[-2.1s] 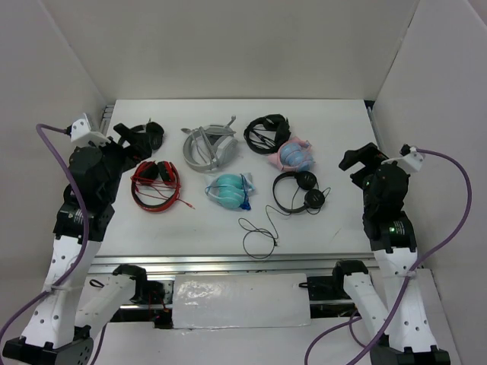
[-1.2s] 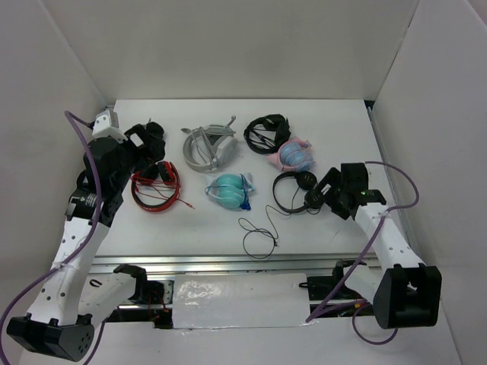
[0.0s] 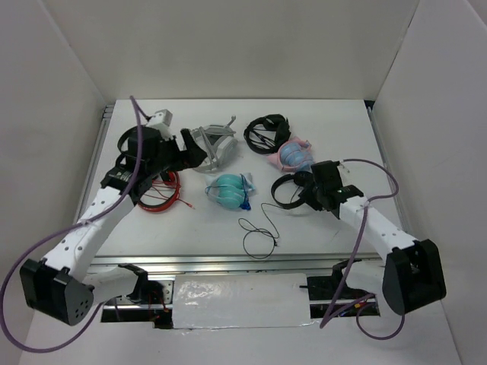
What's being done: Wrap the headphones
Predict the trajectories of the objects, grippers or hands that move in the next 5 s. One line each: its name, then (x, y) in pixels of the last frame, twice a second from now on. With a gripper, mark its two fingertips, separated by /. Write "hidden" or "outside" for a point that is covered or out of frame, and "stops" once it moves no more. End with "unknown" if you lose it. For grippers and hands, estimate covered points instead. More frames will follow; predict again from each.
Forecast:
black wired on-ear headphones: (298, 191) (288, 157) (272, 149) (260, 148) (258, 141) (241, 116) (219, 91) (210, 80) (213, 84) (224, 104) (251, 157)
robot's left gripper: (185, 157)/(207, 154) (226, 165)/(248, 167) (232, 158)/(251, 155) (238, 159)/(238, 159) (230, 145)/(230, 145) (204, 106)/(204, 106) (188, 97)/(188, 97) (185, 95)/(185, 95) (180, 93)/(180, 93) (196, 113)/(196, 113) (226, 149)/(226, 149)
robot's right gripper: (300, 195)/(305, 200) (291, 167)/(296, 172) (273, 162)/(277, 165) (260, 167)/(264, 170) (256, 168)/(274, 176) (277, 188)/(300, 191) (262, 199)/(284, 200) (253, 187)/(271, 192) (254, 204)/(254, 204) (253, 188)/(253, 188) (295, 120)/(295, 120)

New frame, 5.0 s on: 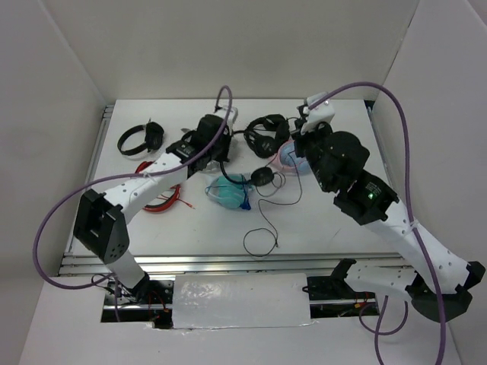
black wired on-ear headphones: (252, 157) (266, 207) (270, 218) (270, 215) (259, 169) (218, 123) (199, 106) (201, 88) (228, 112) (254, 172) (253, 166)
robot's left gripper: (226, 149)/(226, 149) (253, 180)/(253, 180) (259, 191)/(259, 191) (256, 195)/(256, 195) (235, 162)/(235, 162) (191, 127)/(191, 127) (165, 117)/(165, 117) (177, 101)/(177, 101) (215, 112)/(215, 112) (238, 164)/(238, 164) (222, 155)/(222, 155)
robot's right gripper: (295, 120)/(295, 120) (309, 87)/(309, 87) (324, 73)/(324, 73) (306, 57)/(306, 57) (298, 55)/(298, 55) (282, 104)/(282, 104) (274, 147)/(274, 147) (249, 199)/(249, 199) (265, 169)/(265, 169) (276, 119)/(276, 119) (273, 129)/(273, 129)

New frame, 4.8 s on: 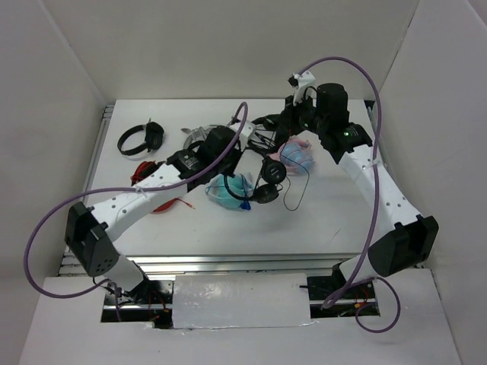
black wired on-ear headphones: (258, 176) (247, 153) (244, 130) (241, 112) (239, 101) (236, 100) (231, 97) (223, 91) (205, 83) (203, 78) (201, 78)
robot's left gripper: (233, 161)/(233, 161) (216, 145)/(216, 145) (213, 129)/(213, 129) (211, 110)/(211, 110) (206, 99)/(206, 99) (205, 98)/(205, 98) (200, 95)/(200, 95) (191, 91)/(191, 91) (170, 89)/(170, 89) (167, 84)/(167, 84) (171, 89)/(171, 89)
robot's right gripper: (277, 119)/(277, 119) (259, 148)/(259, 148) (243, 188)/(250, 183) (257, 196)/(278, 182) (268, 198)/(290, 193) (257, 179)/(278, 172) (253, 153)/(266, 148) (262, 163)/(262, 163) (292, 171)/(292, 171) (252, 193)/(252, 193) (211, 211)/(211, 211)

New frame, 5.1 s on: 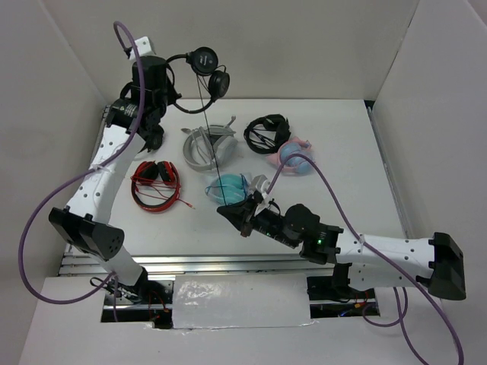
black wired on-ear headphones: (200, 78) (218, 92) (241, 152) (252, 170) (245, 158) (243, 150) (238, 134) (236, 116) (237, 101) stops
robot's left gripper: (168, 88)/(168, 88) (197, 90)/(197, 90) (225, 143)/(225, 143) (230, 157)/(230, 157) (217, 148)/(217, 148) (210, 141)/(210, 141) (201, 127)/(201, 127) (202, 112)/(202, 112) (205, 95)/(205, 95) (210, 88)/(210, 88) (209, 87)/(209, 87)
robot's right gripper: (218, 207)/(218, 207) (244, 188)/(244, 188) (269, 138)/(269, 138) (272, 134)/(272, 134) (263, 155)/(263, 155) (247, 168)/(249, 167) (239, 187)/(245, 182) (248, 197)/(263, 186) (255, 201)/(271, 188) (259, 197)/(277, 187) (243, 175)/(252, 171)

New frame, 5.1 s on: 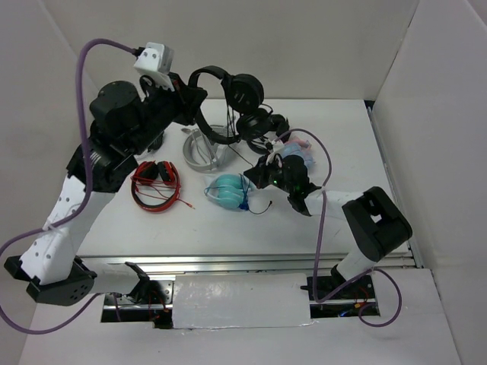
black wired on-ear headphones: (235, 104) (238, 134) (252, 162) (260, 178) (244, 151) (234, 133) (230, 124) (228, 114) (225, 104) (225, 109) (244, 150)
robot's left gripper: (206, 90)/(206, 90) (211, 113)/(211, 113) (237, 149)/(237, 149) (238, 165)/(238, 165) (213, 142)/(213, 142) (202, 127)/(202, 127) (192, 122)/(192, 122) (202, 113)/(202, 113) (201, 102)/(201, 102) (202, 103)/(202, 103) (226, 144)/(226, 144)
robot's right gripper: (245, 172)/(245, 172) (272, 148)/(272, 148) (293, 106)/(293, 106) (291, 110)/(291, 110) (278, 140)/(278, 140) (253, 173)/(253, 173) (237, 174)/(237, 174) (235, 171)/(237, 169) (231, 164)/(236, 162) (234, 165)/(234, 165) (263, 134)/(263, 134)

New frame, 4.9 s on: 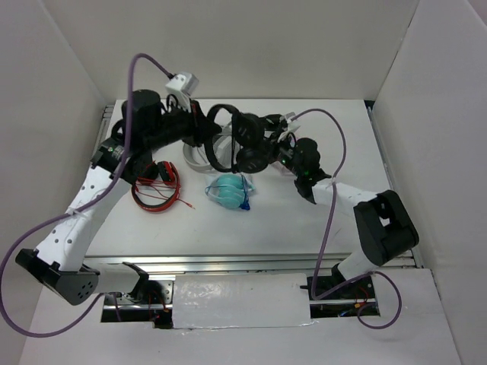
black wired on-ear headphones: (240, 140) (253, 168) (256, 168) (248, 155) (244, 155) (244, 146) (256, 148) (275, 166) (292, 197) (294, 205) (294, 197)
robot's left gripper: (221, 128)/(221, 128) (234, 154)/(234, 154) (236, 159)/(236, 159) (219, 148)/(219, 148) (221, 151)/(221, 151) (222, 149)/(222, 149) (230, 149)/(230, 149) (249, 161)/(249, 161) (265, 188)/(265, 188) (268, 197)/(268, 197) (264, 191)/(269, 192)
robot's right gripper: (255, 142)/(255, 142) (274, 116)/(274, 116) (273, 116)/(273, 116) (261, 142)/(261, 142) (248, 177)/(248, 177) (251, 193)/(257, 190) (264, 206)/(276, 203) (294, 196)/(319, 198) (312, 193)/(337, 202) (316, 195)/(341, 206) (314, 196)/(340, 206)

